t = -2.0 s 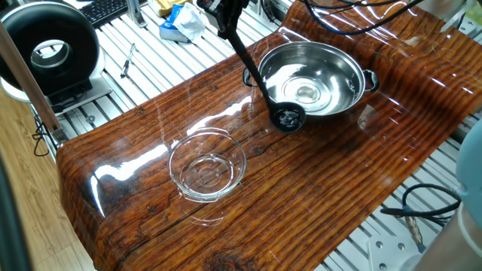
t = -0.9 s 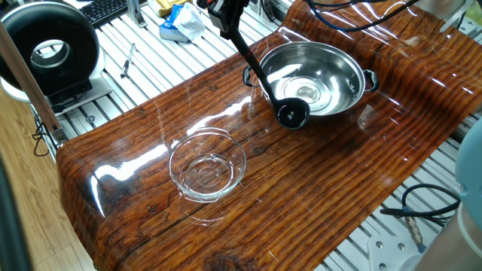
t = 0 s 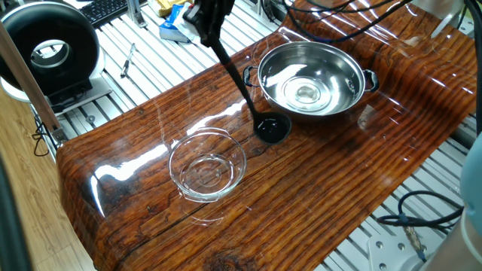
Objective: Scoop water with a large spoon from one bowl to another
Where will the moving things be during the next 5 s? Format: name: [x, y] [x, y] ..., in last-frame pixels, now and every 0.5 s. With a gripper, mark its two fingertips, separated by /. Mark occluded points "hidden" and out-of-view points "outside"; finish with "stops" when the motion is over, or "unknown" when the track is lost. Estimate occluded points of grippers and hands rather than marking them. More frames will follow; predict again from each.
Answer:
black ladle: [242, 84] [233, 90] [234, 91] [239, 90] [236, 88] [233, 88] [233, 89] [222, 90] [209, 96] [193, 103] [177, 111]
gripper: [210, 42]/[211, 41] [202, 48]/[202, 47] [203, 49]/[204, 49] [205, 50]/[206, 49] [203, 49]/[204, 49] [199, 49]/[200, 49] [199, 50]/[200, 50] [188, 49]/[188, 48] [171, 52]/[171, 52] [154, 60]/[155, 60] [145, 67]/[145, 67]

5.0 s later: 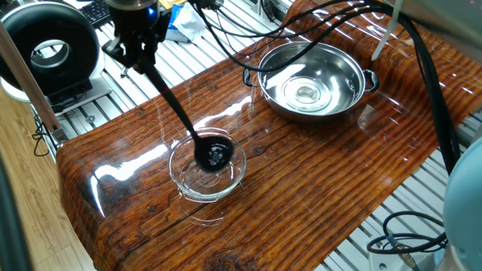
black ladle: [177, 111] [163, 121] [155, 126] [154, 128] [155, 129] [156, 131] [157, 133] [162, 132] [163, 134] [161, 138] [159, 141]
gripper: [145, 67]/[145, 67] [133, 75]/[133, 75] [123, 80]/[123, 80] [124, 81]/[124, 81] [123, 82]/[124, 82] [123, 84]/[124, 84] [124, 86]/[124, 86] [130, 83]/[130, 83] [131, 84]/[132, 84] [132, 86]/[132, 86] [130, 89]/[130, 88]

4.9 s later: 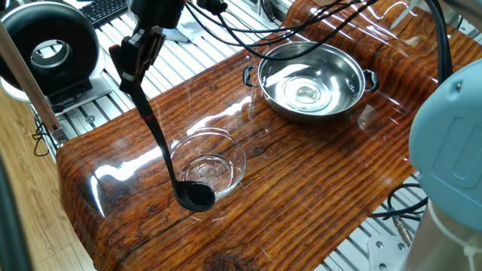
black ladle: [160, 141] [158, 142] [159, 141] [164, 139] [169, 135] [180, 120] [199, 101] [216, 95] [237, 92] [251, 102] [254, 109]
gripper: [130, 88]/[130, 88] [128, 89]/[129, 89] [127, 89]/[127, 89] [129, 89]/[129, 89] [139, 87]/[140, 87] [149, 76]/[149, 75] [163, 62]/[164, 61] [183, 50]/[183, 50] [207, 49]/[208, 49] [220, 58]/[221, 58] [226, 67]/[226, 67]

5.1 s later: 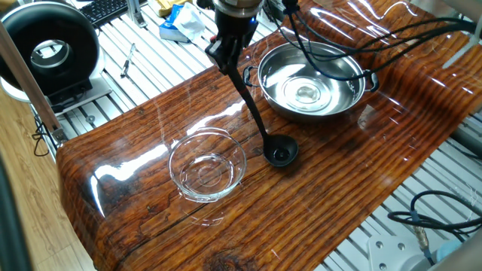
black ladle: [255, 111] [253, 113] [249, 111] [249, 111] [249, 111] [248, 111] [249, 112] [250, 112] [246, 117] [239, 127] [239, 127]
gripper: [226, 69]/[227, 69] [223, 73]/[224, 72] [217, 73]/[217, 72] [216, 75]/[216, 75] [213, 77]/[215, 76] [211, 79]/[215, 75] [210, 81]/[216, 75] [210, 82]/[218, 74] [210, 83]/[218, 74] [211, 83]/[218, 75] [222, 73]/[222, 73]

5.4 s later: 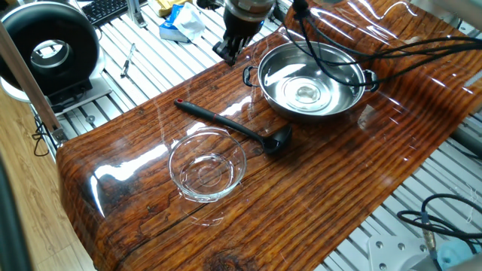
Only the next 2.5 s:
gripper: [228, 64]/[228, 64] [235, 69]/[235, 68] [243, 76]/[244, 76] [242, 80]/[242, 80] stops

